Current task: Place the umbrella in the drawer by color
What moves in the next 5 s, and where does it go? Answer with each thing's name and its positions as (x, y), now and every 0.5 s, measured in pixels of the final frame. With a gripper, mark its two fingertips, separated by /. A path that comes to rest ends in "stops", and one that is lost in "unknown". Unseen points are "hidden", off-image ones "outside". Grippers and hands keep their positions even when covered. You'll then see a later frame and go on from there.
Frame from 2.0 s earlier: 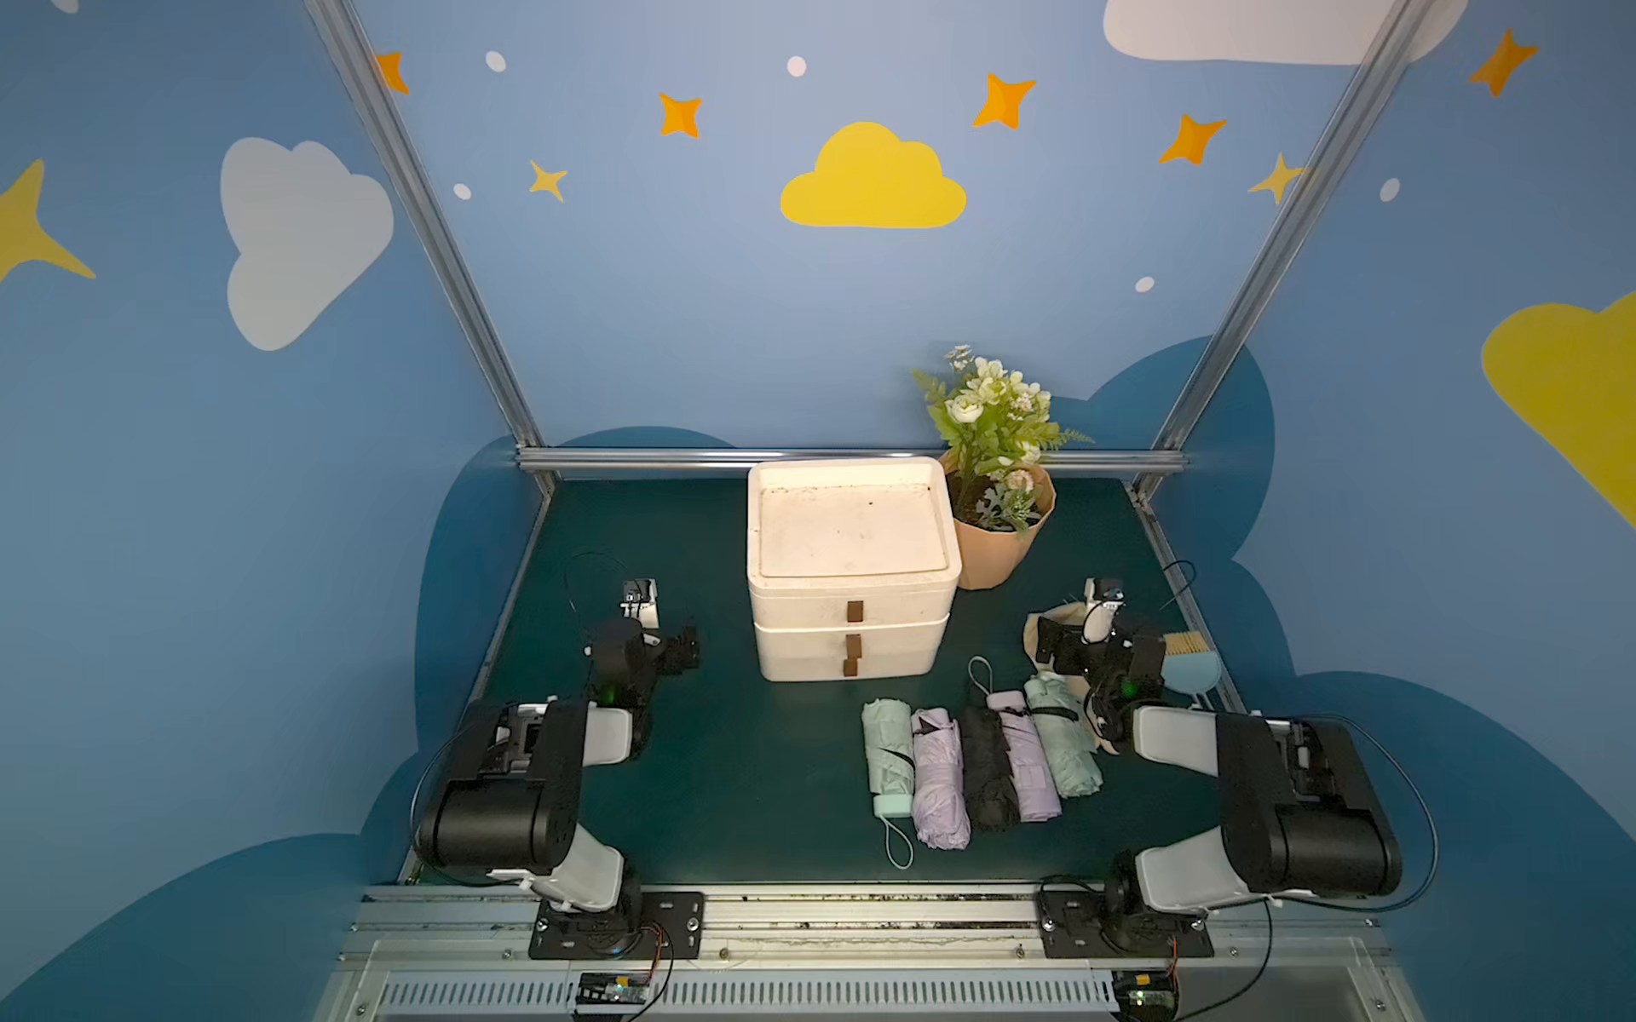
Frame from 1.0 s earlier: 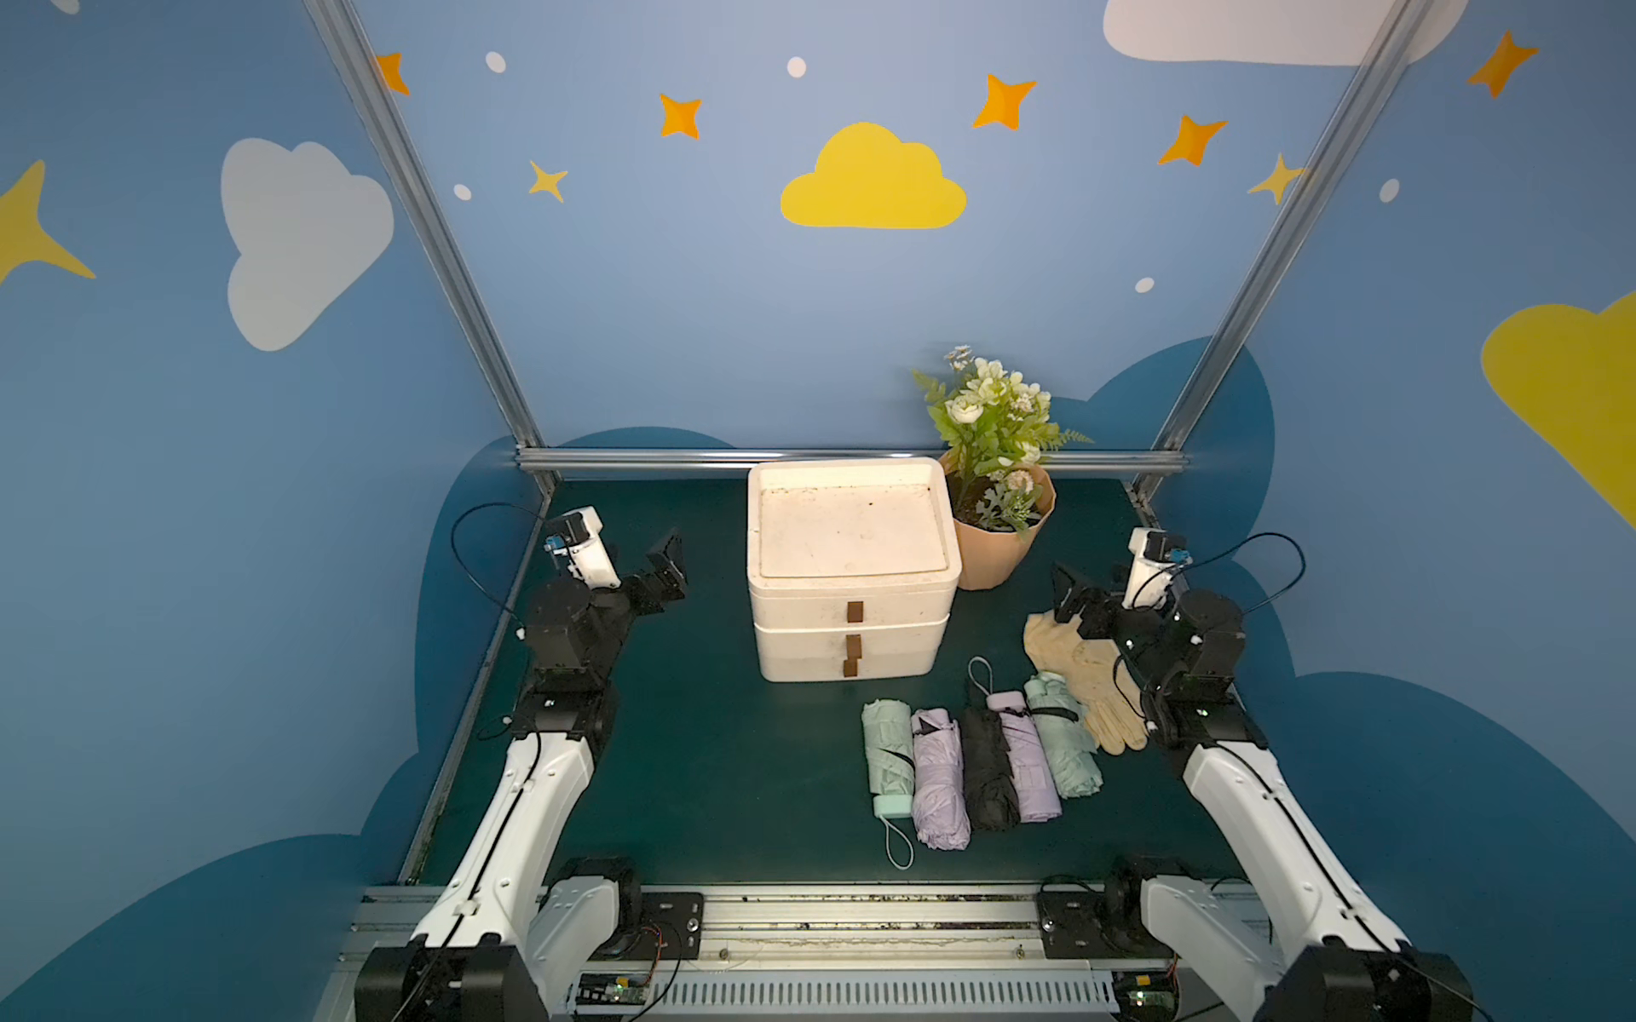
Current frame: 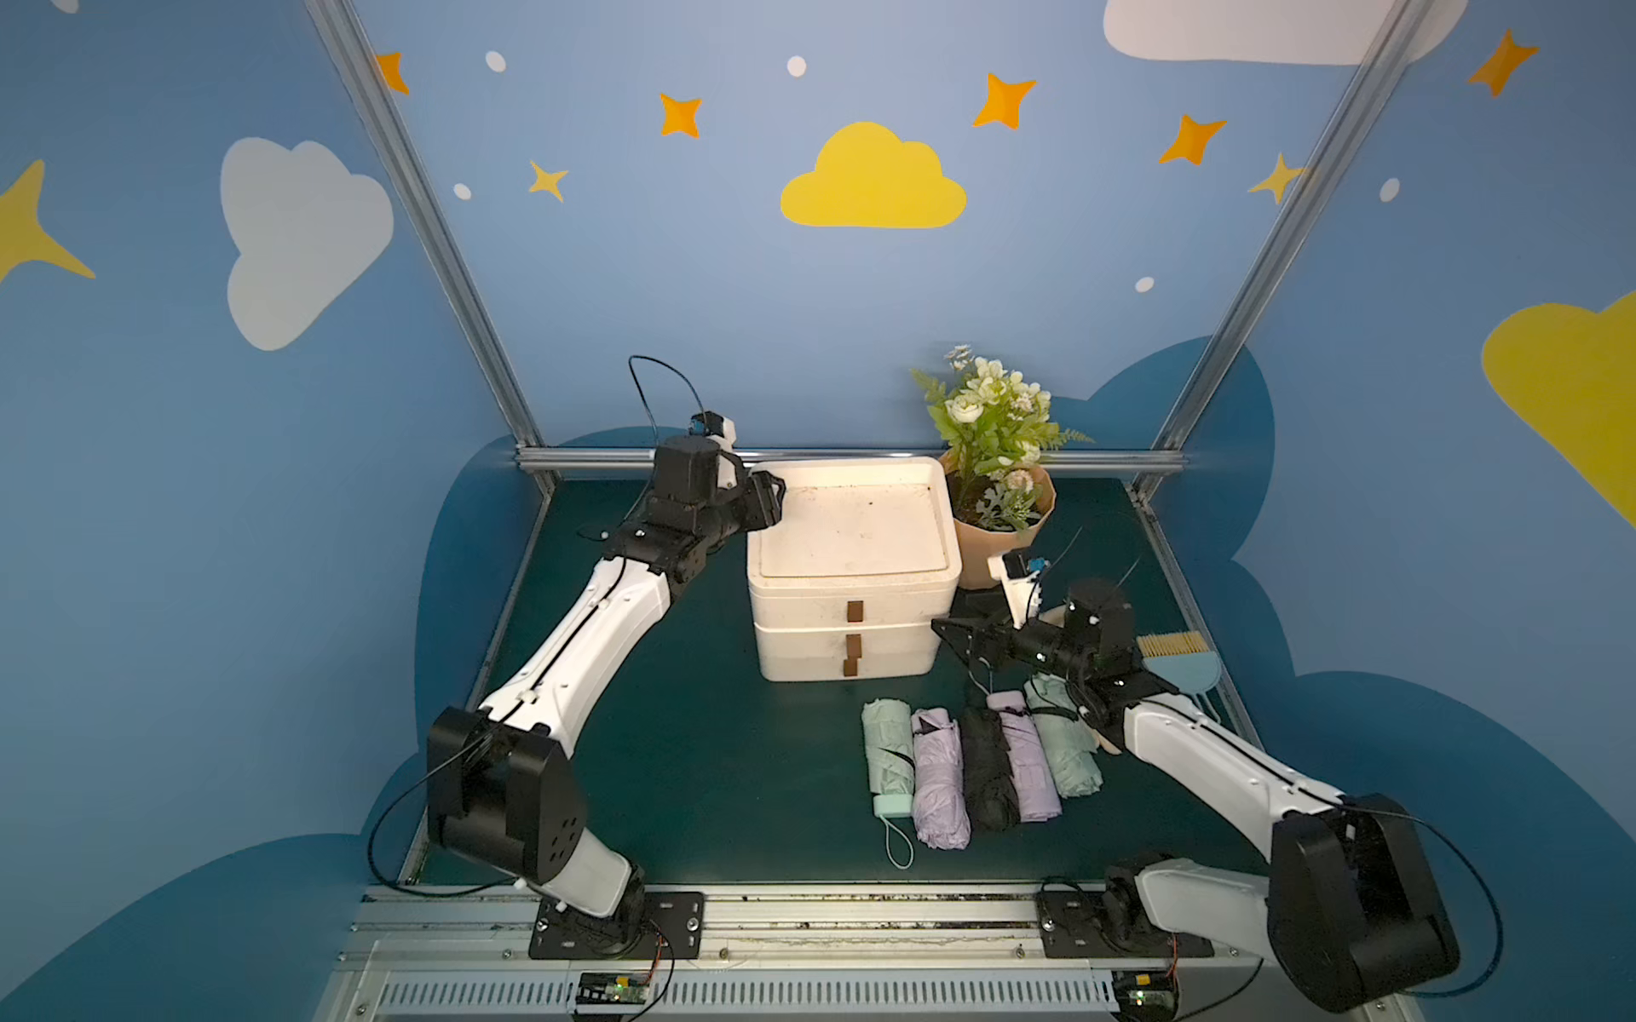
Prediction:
white drawer cabinet: (851, 567) (840, 564) (823, 552) (810, 537) stops
white top drawer with brown tab: (851, 554) (840, 550) (823, 535) (812, 517) (810, 514) (810, 513) (807, 510) (803, 506) (803, 506) (804, 508) (818, 522)
left gripper: (782, 480)/(777, 511) (766, 484)/(763, 514) (745, 491)/(744, 520) (745, 497)/(745, 525) (793, 472)/(785, 502) (824, 479)/(814, 499) (806, 474)/(796, 492) stops
right gripper: (930, 623)/(948, 641) (921, 606)/(937, 622) (905, 573)/(918, 587) (902, 536)/(915, 550) (919, 560)/(927, 579) (859, 584)/(878, 602) (839, 555)/(849, 575) (832, 547)/(842, 564) (837, 547)/(845, 563) (845, 548)/(851, 562) (862, 565)/(867, 577)

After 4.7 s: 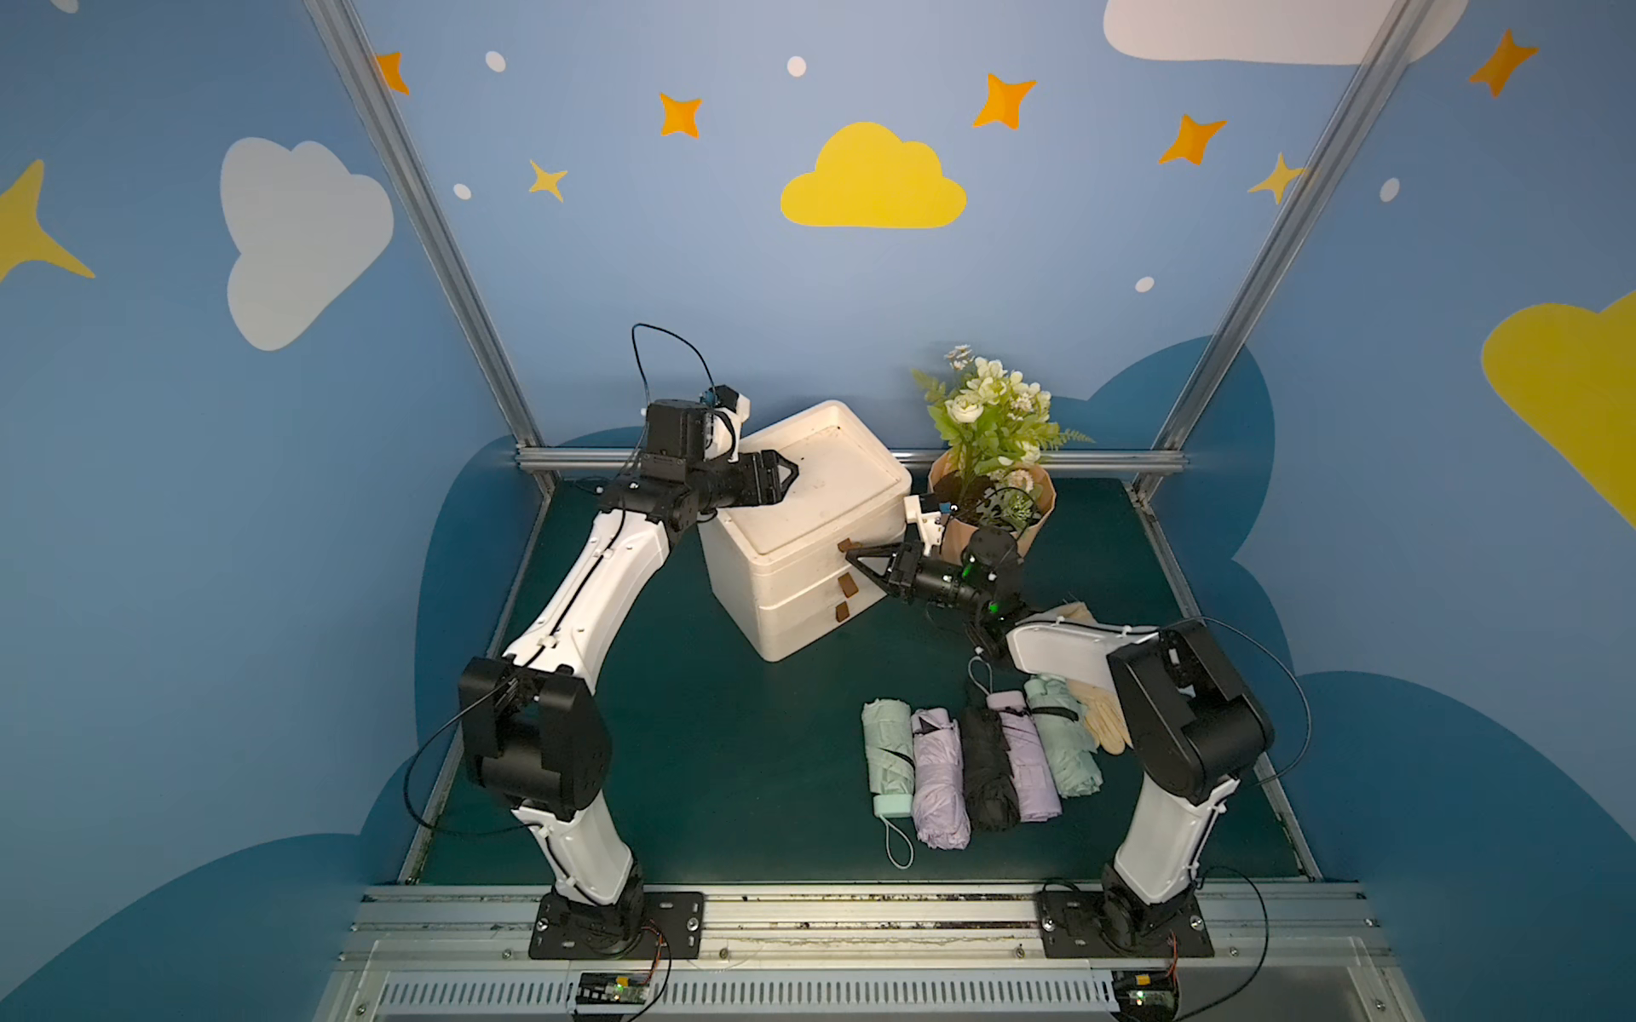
white top drawer with brown tab: (805, 508) (827, 532) (848, 555) stops
thick lilac folded umbrella: (938, 777) (938, 777) (938, 777) (938, 777) (938, 777) (938, 777) (943, 778) (960, 770) (977, 717) (969, 646) (938, 621)
left gripper: (798, 468)/(787, 488) (796, 467)/(786, 488) (795, 465)/(785, 488) (780, 486)/(770, 512) (759, 524)/(753, 554) (749, 539)/(745, 570) (746, 539)/(744, 570) (749, 538)/(746, 569) (779, 536)/(791, 563) (856, 557)/(876, 580) (958, 613)/(933, 636)
right gripper: (849, 549)/(854, 562) (870, 575)/(876, 588) (891, 600)/(899, 613) (929, 651)/(938, 672) (932, 730)/(951, 748) (909, 765)/(947, 773) (912, 768)/(959, 773) (939, 763)/(976, 768) (959, 718)/(990, 734) (943, 656)/(971, 687) (902, 636)/(933, 659)

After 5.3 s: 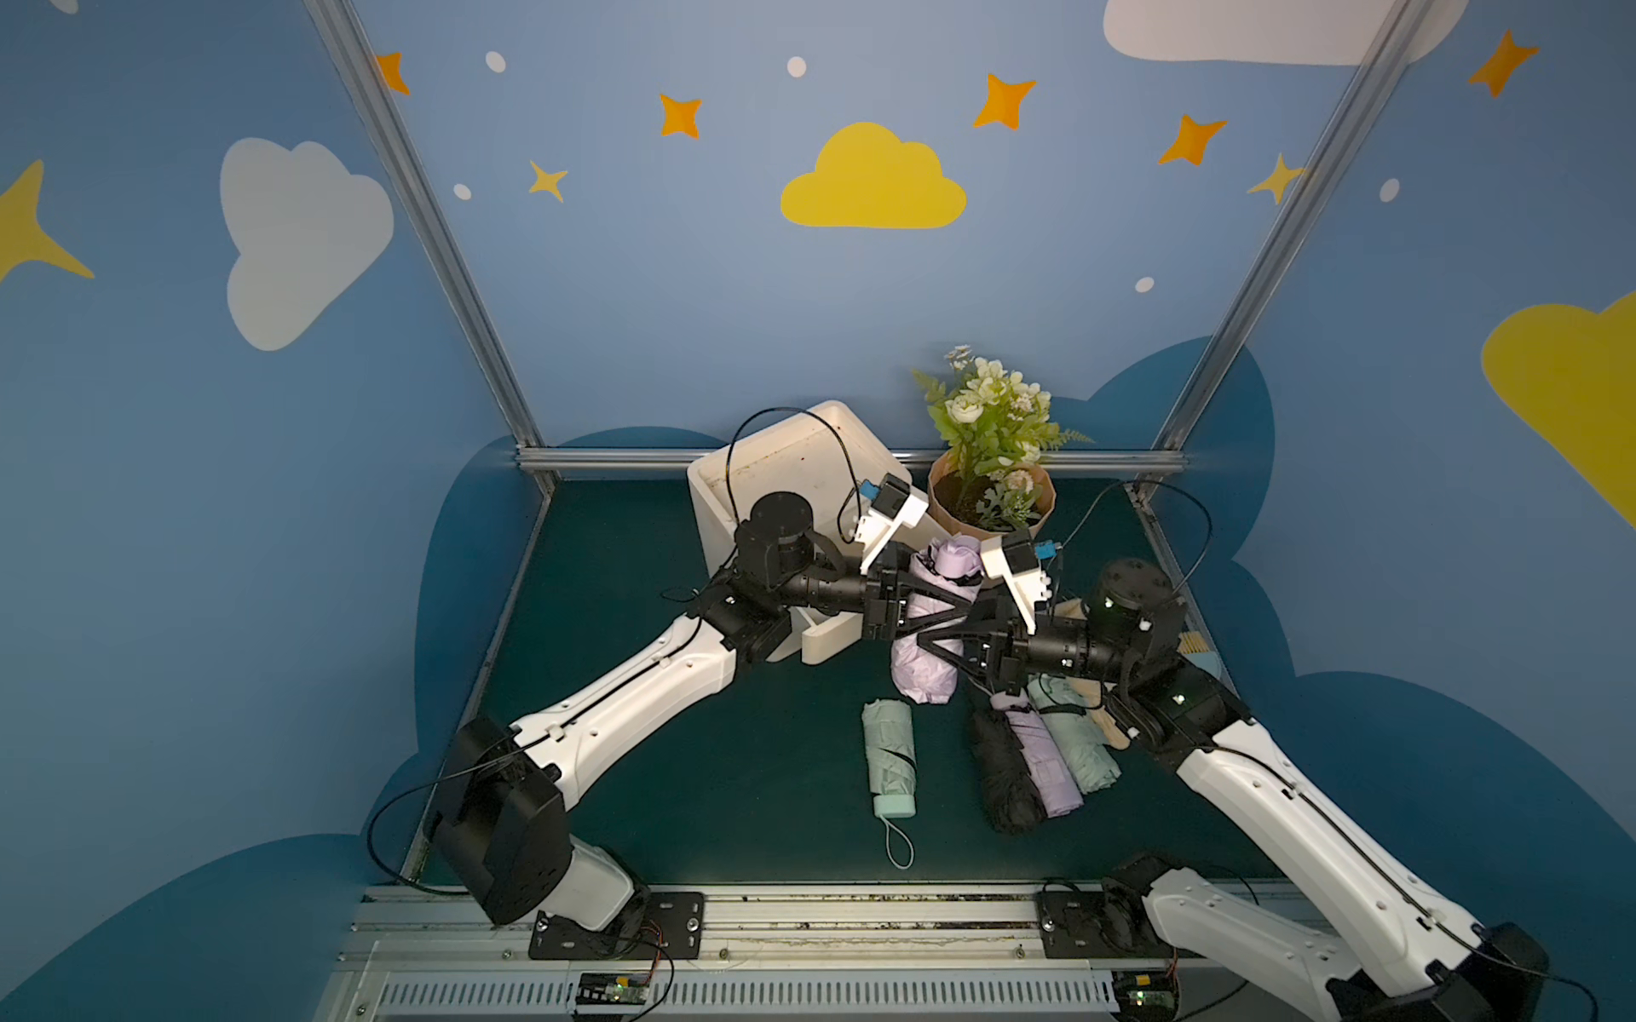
white drawer cabinet: (803, 529) (803, 529) (803, 529) (803, 529) (803, 529) (795, 523) (777, 512) stops
thick lilac folded umbrella: (936, 618) (920, 613) (887, 524) (878, 546) (876, 554) (870, 550) (847, 531) stops
left gripper: (974, 600)/(951, 623) (959, 590)/(936, 608) (925, 506)/(910, 534) (934, 526)/(914, 552) (941, 537)/(917, 564) (935, 534)/(909, 562) (902, 516)/(878, 544) (897, 513)/(874, 541) (886, 502)/(863, 533) (870, 485)/(845, 519) (848, 516)/(829, 561)
right gripper: (915, 636)/(941, 659) (928, 646)/(956, 672) (992, 613)/(1012, 667) (995, 620)/(1012, 671) (998, 623)/(1014, 672) (998, 622)/(1014, 671) (995, 619)/(1010, 670) (986, 618)/(1004, 667) (980, 618)/(1000, 664) (1000, 619)/(1010, 659) (1011, 707)/(1054, 726)

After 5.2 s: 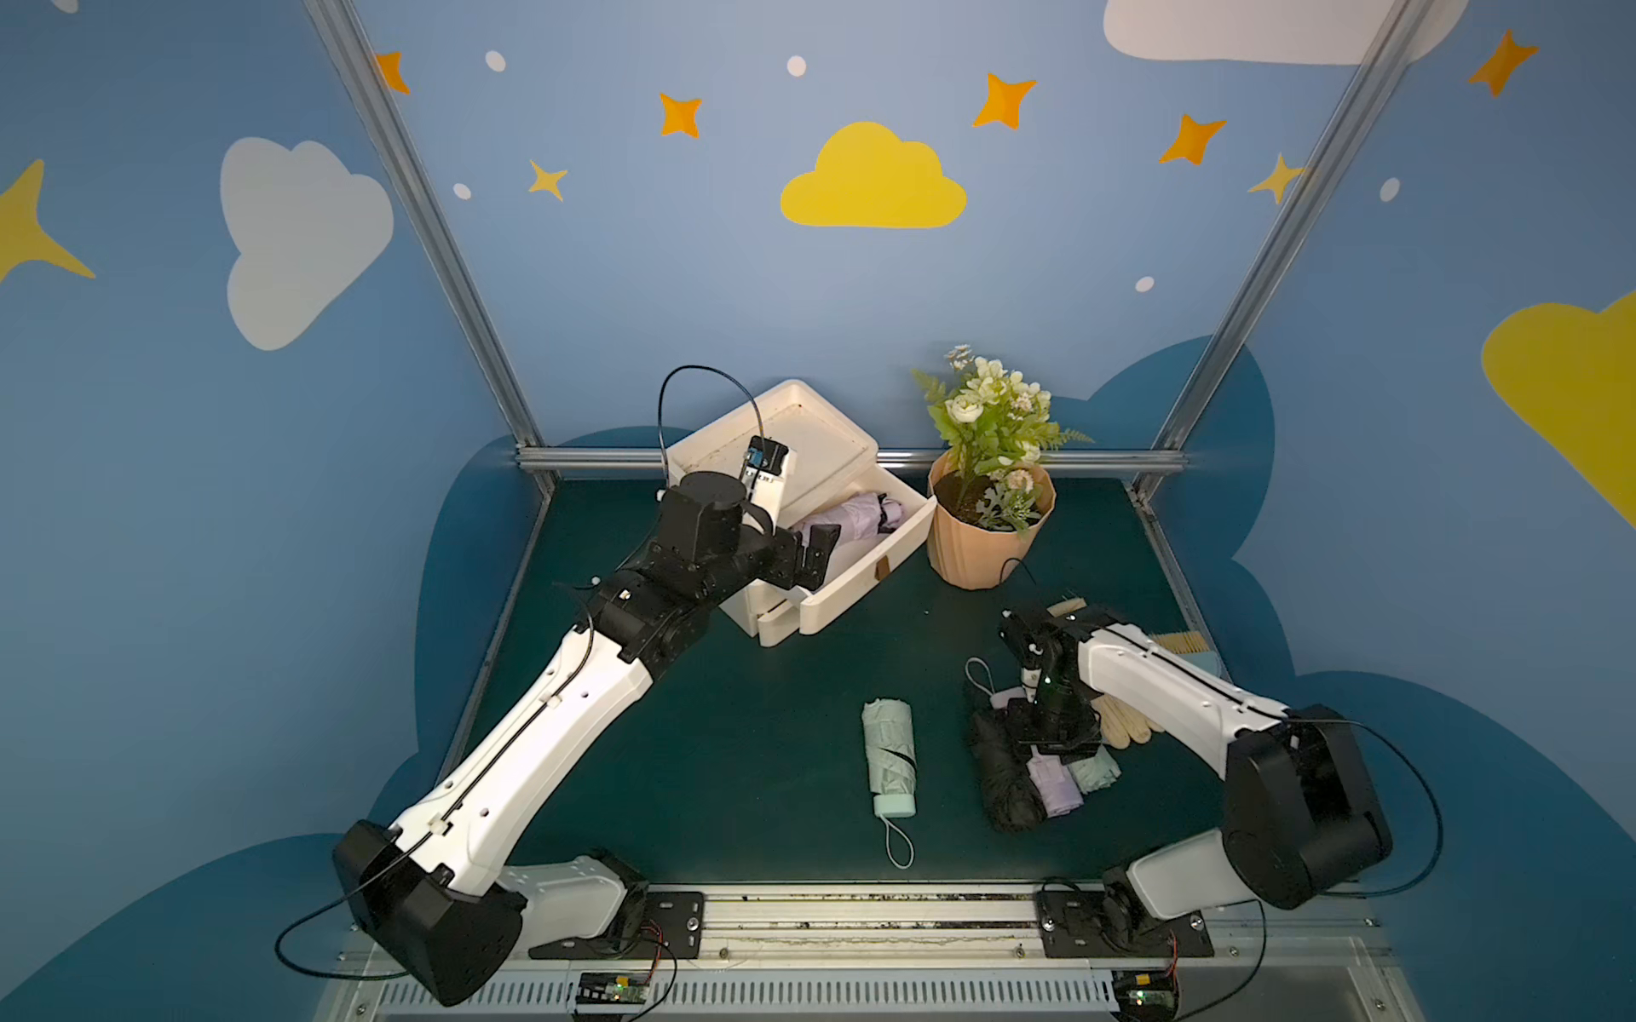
slim lilac folded umbrella: (1038, 754) (1033, 754) (1022, 745) (999, 655) (974, 622) (953, 610) (941, 597) (910, 560) (882, 488) (856, 524) (847, 540)
left gripper: (841, 526)/(823, 575) (836, 519)/(818, 570) (831, 523)/(814, 575) (861, 539)/(837, 582) (925, 571)/(904, 612) (982, 599)/(963, 639) (968, 583)/(947, 615) (929, 544)/(911, 570) (897, 478)/(877, 506) (882, 497)/(855, 527) (877, 511)/(843, 540)
right gripper: (1015, 736)/(1068, 749) (999, 746)/(1056, 756) (998, 744)/(1042, 749) (974, 665)/(1006, 693) (953, 643)/(980, 675) (937, 638)/(963, 669) (934, 625)/(965, 663) (939, 604)/(976, 650) (956, 611)/(984, 657) (948, 618)/(978, 661) (940, 616)/(972, 660)

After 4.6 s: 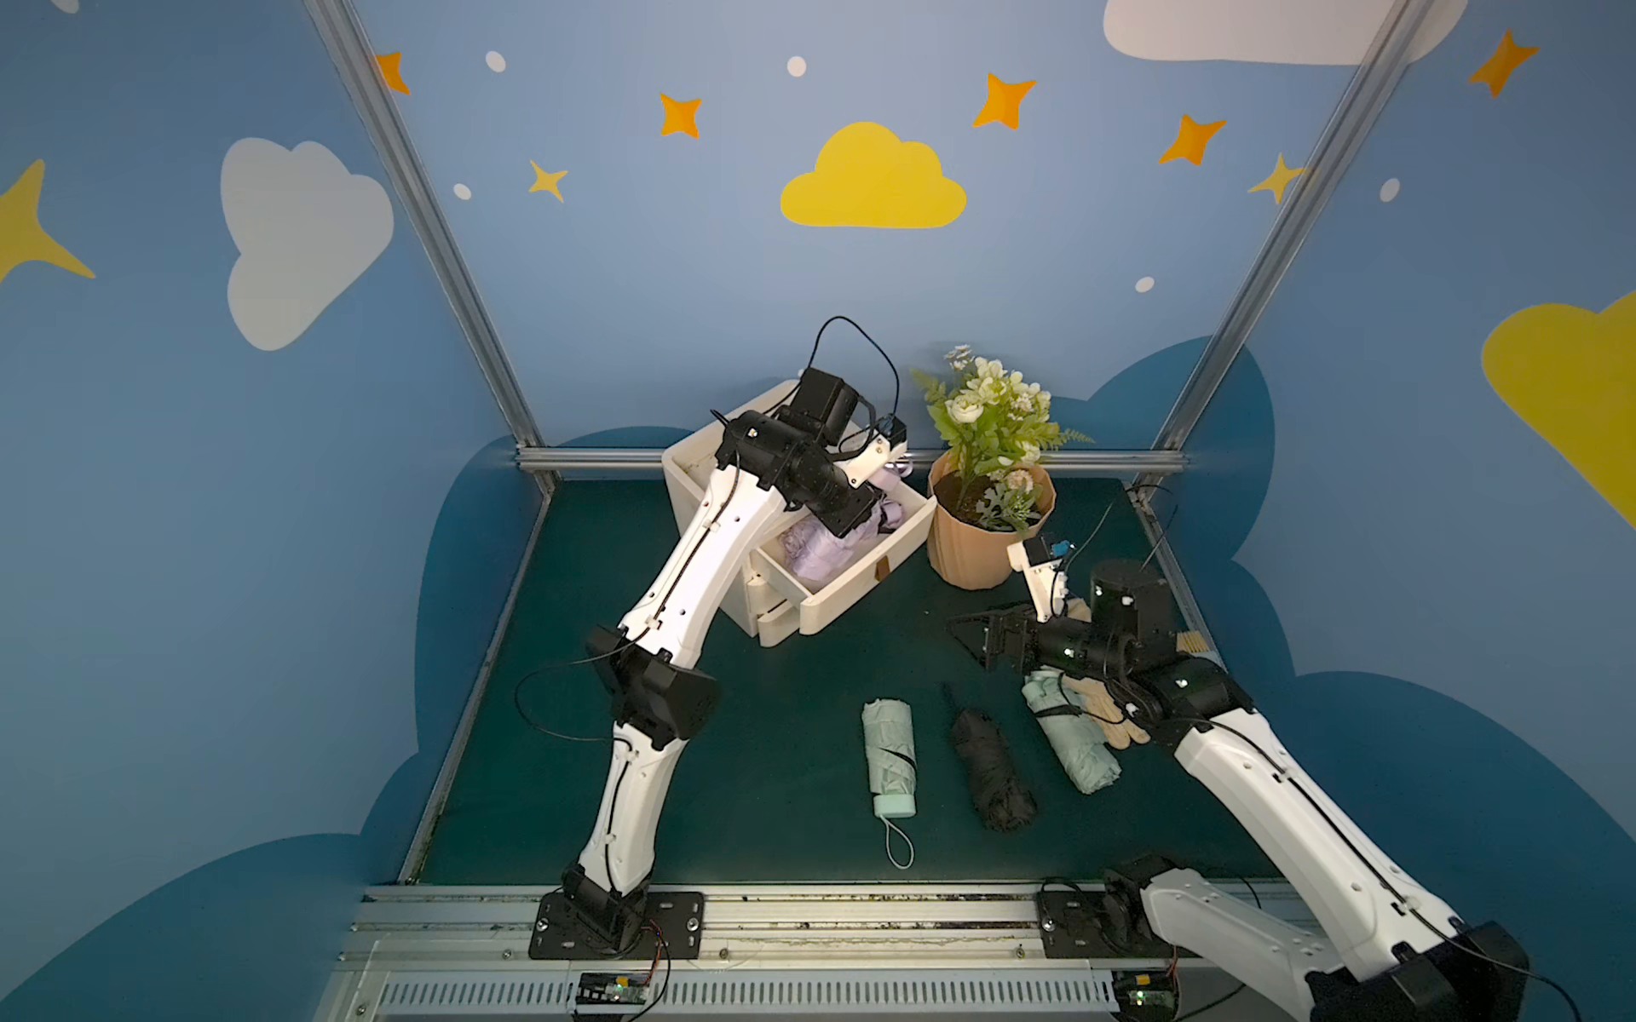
left gripper: (879, 501)/(851, 531) (877, 514)/(841, 542) (869, 512)/(837, 542) (869, 511)/(836, 542) (879, 518)/(843, 549) (867, 514)/(834, 545) (869, 518)/(836, 546) (865, 503)/(835, 533) (843, 469)/(819, 505) (753, 400)/(741, 438) (741, 402)/(731, 423)
right gripper: (946, 618)/(977, 662) (938, 616)/(971, 659) (932, 618)/(965, 657) (930, 618)/(964, 657) (930, 618)/(964, 657) (930, 618)/(964, 657) (928, 614)/(961, 654) (925, 607)/(957, 645) (923, 593)/(949, 626) (913, 566)/(928, 589) (893, 564)/(910, 579)

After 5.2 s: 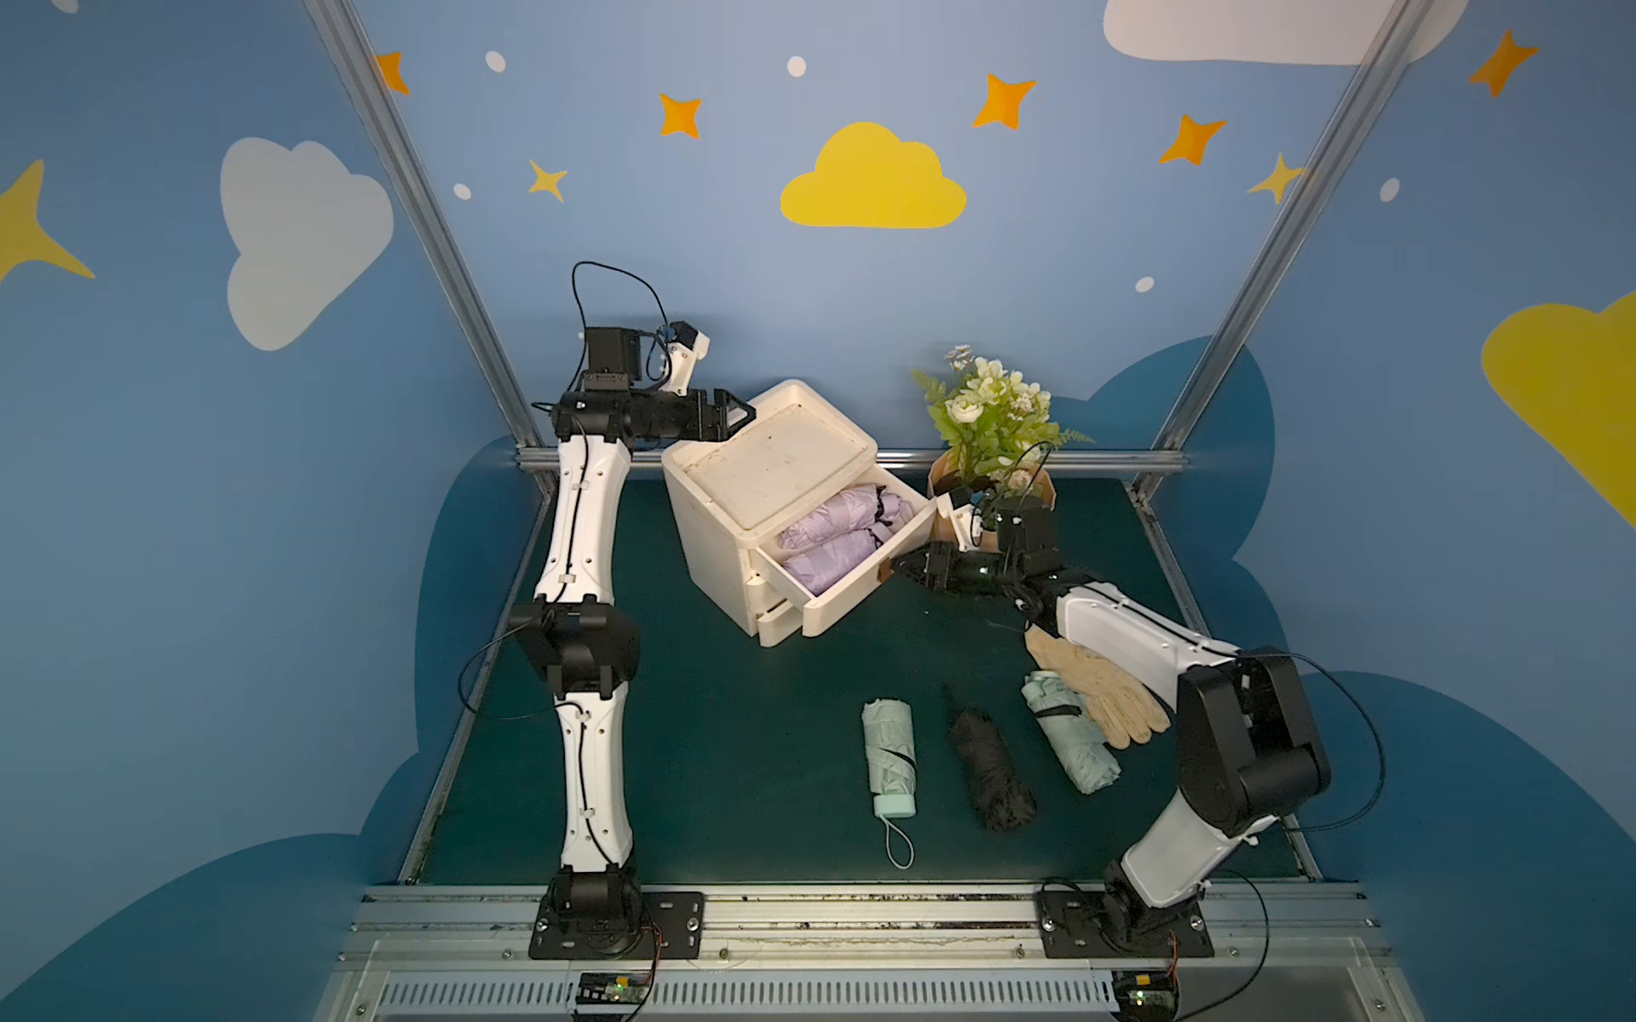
white top drawer with brown tab: (838, 542) (833, 539) (815, 524) (798, 509) (781, 494) (774, 488) (780, 488) stops
left gripper: (757, 411)/(746, 424) (752, 414)/(741, 427) (759, 427)/(749, 439) (763, 428)/(753, 441) (768, 429)/(758, 442) (772, 427)/(762, 439) (782, 427)/(772, 439) stops
right gripper: (887, 565)/(902, 577) (882, 562)/(897, 575) (867, 552)/(882, 565) (852, 536)/(866, 550) (837, 520)/(850, 535) (828, 519)/(841, 534) (798, 531)/(813, 544) (859, 534)/(874, 549) (841, 565)/(856, 583) stops

